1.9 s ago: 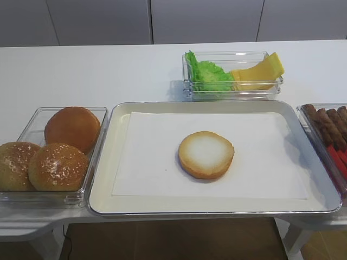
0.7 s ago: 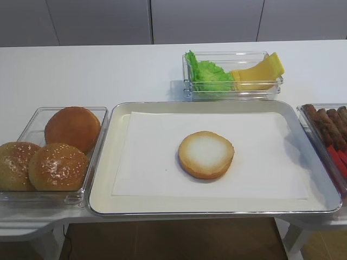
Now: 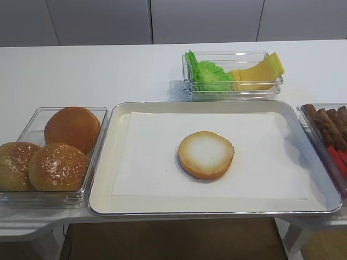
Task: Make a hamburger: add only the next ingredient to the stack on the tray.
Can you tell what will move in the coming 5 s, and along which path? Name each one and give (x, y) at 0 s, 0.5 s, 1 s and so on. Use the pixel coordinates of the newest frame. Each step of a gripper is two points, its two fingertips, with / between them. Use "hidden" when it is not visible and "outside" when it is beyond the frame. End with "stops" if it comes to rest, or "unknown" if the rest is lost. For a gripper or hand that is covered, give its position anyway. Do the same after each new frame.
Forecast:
green lettuce leaf: (195, 71) (195, 71) (195, 71) (195, 71) (195, 71) (195, 71) (195, 71) (195, 71) (195, 71) (196, 70) (202, 66)
robot's right gripper: outside outside (276, 28)/(305, 35) (226, 20)/(247, 28) (202, 37)/(220, 45) (190, 51)/(204, 56) (194, 53)/(204, 56) (195, 55)/(202, 57) (195, 57)/(197, 57) (195, 56)/(196, 56) (195, 45)/(196, 45)

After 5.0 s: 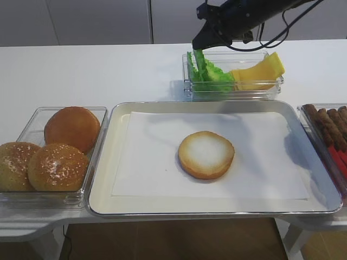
green lettuce leaf: (202, 66) (197, 58) (200, 27) (225, 22) (248, 67) (258, 104) (257, 116) (244, 123) (235, 126) (231, 128) (227, 127)
robot's right gripper: (195, 45)/(196, 45) (195, 31)/(195, 32) outside outside (251, 38)/(252, 38) (264, 90)/(265, 90) (257, 89)/(259, 89) (245, 97)/(246, 97) (236, 100)/(237, 100) (230, 103)/(231, 103) (226, 101)/(227, 102)

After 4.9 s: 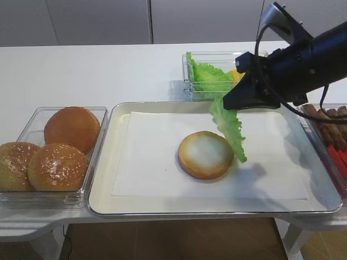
green lettuce leaf: (228, 127) (225, 126) (223, 130) (214, 143) (208, 152) stops
robot's right gripper: (227, 103)/(228, 103) (225, 100)/(226, 101) (223, 108)/(223, 108) (217, 105)/(225, 108) (214, 106)/(232, 114) (259, 100)/(282, 102) (330, 93)/outside outside outside outside outside

